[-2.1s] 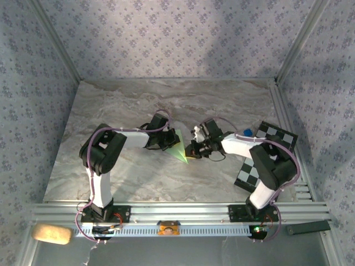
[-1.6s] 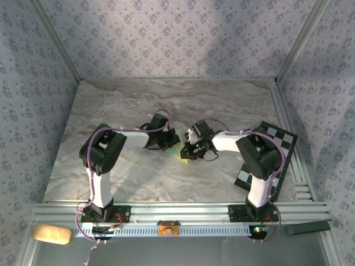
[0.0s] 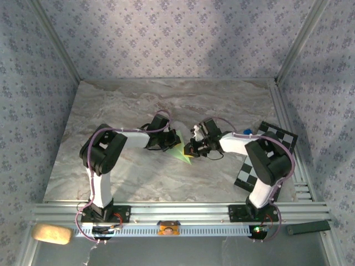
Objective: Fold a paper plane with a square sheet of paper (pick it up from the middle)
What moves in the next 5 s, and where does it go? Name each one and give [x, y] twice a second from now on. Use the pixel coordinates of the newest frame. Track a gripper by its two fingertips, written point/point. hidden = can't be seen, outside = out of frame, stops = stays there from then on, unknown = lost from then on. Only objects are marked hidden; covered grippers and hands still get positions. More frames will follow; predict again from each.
robot's left gripper: [180, 143]/[180, 143] [180, 143]/[180, 143] [177, 138]/[178, 138] [181, 148]/[181, 148] [179, 145]/[179, 145] [172, 137]/[172, 137] [164, 130]/[164, 130] [166, 126]/[166, 126] [173, 139]/[173, 139] stops
robot's right gripper: [183, 154]/[183, 154] [184, 154]/[184, 154] [184, 154]/[184, 154] [184, 154]/[184, 154] [184, 154]/[184, 154] [184, 154]/[184, 154] [184, 154]/[184, 155] [184, 155]/[184, 155] [184, 154]/[184, 155] [177, 145]/[177, 145] [179, 152]/[179, 152]

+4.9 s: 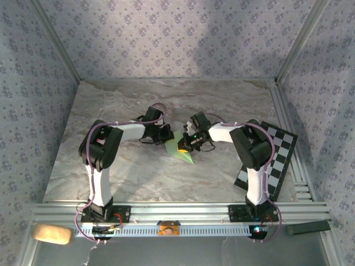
robot's left gripper: [173, 139]/[173, 139] [173, 139]/[173, 139] [173, 139]/[173, 139] [173, 138]/[173, 138] [173, 139]/[173, 138] [171, 133]/[173, 132] [180, 146]/[180, 146] [166, 133]/[167, 133] [167, 126]/[168, 125] [175, 139]/[175, 139] [175, 139]/[175, 139]
robot's right gripper: [178, 150]/[178, 150] [185, 158]/[185, 158] [190, 162]/[190, 163] [189, 155]/[189, 155] [186, 155]/[186, 155] [185, 157]/[185, 157] [184, 156]/[184, 157] [184, 157]/[184, 157] [184, 156]/[184, 157] [184, 156]/[185, 157] [177, 147]/[177, 147]

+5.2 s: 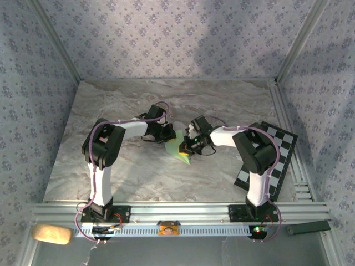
light green folded paper: [176, 144] [175, 144] [175, 144] [175, 144] [175, 144] [175, 144] [178, 142] [192, 135] [202, 131] [207, 127] [203, 124]
robot's left gripper: [175, 138]/[175, 138] [174, 138]/[174, 138] [174, 138]/[174, 138] [174, 138]/[174, 138] [174, 138]/[174, 138] [174, 138]/[174, 138] [169, 135]/[174, 132] [157, 127]/[162, 124] [149, 132]/[154, 129] [144, 134]/[150, 131] [131, 136]/[139, 132]
robot's right gripper: [179, 153]/[179, 153] [189, 164]/[189, 164] [190, 162]/[192, 164] [189, 162]/[191, 164] [185, 158]/[188, 160] [185, 157]/[185, 157] [188, 156]/[188, 156] [198, 148]/[198, 148] [206, 145]/[206, 145] [209, 147]/[209, 147] [210, 144]/[211, 144]

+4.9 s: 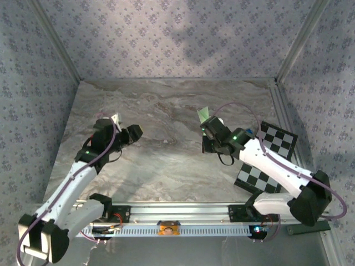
light green folded paper: [205, 123] [194, 130] [188, 143] [185, 147] [185, 147] [185, 147] [185, 147] [185, 147] [176, 150] stops
robot's left gripper: [133, 133]/[141, 129] [123, 142]/[132, 136] [121, 146]/[130, 140] [125, 150]/[134, 144] [126, 153]/[136, 148] [126, 155]/[136, 151] [131, 154]/[140, 149] [136, 148]/[143, 142] [141, 147]/[147, 141] [159, 138]/[161, 136] [172, 143]/[174, 142]
robot's right gripper: [209, 144]/[210, 144] [208, 146]/[208, 146] [185, 162]/[189, 158] [190, 152]/[196, 151] [215, 155]/[220, 157] [219, 147]/[224, 150] [208, 148]/[211, 150] [190, 150]/[191, 150] [180, 154]/[181, 155] [186, 143]/[188, 144] [189, 146]/[192, 148]

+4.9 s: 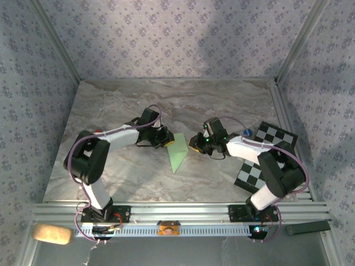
robot's left gripper: [172, 142]/[174, 141] [171, 148]/[172, 147] [171, 148]/[172, 147] [171, 148]/[172, 147] [171, 148]/[172, 147] [171, 148]/[171, 148] [171, 148]/[171, 148] [166, 144]/[172, 142] [174, 156]/[181, 158] [176, 159]/[183, 163] [174, 160]/[179, 164]
robot's right gripper: [190, 145]/[193, 147] [187, 146]/[191, 149] [185, 147]/[190, 150] [183, 147]/[187, 150] [181, 144]/[185, 146] [180, 141]/[183, 143] [180, 142]/[182, 144] [184, 143]/[184, 143] [190, 143]/[190, 143] stops

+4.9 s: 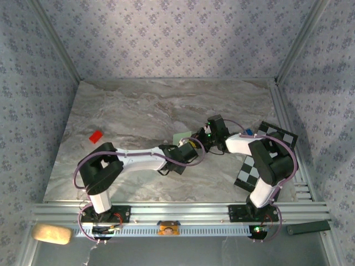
robot's right gripper: [189, 141]/[189, 141] [189, 141]/[189, 141] [189, 141]/[189, 141] [189, 141]/[189, 141] [189, 141]/[189, 141] [189, 141]/[189, 141] [191, 138]/[194, 141] [199, 137]/[203, 141] [201, 136]/[204, 139] [197, 141]/[199, 142] [184, 147]/[184, 148]

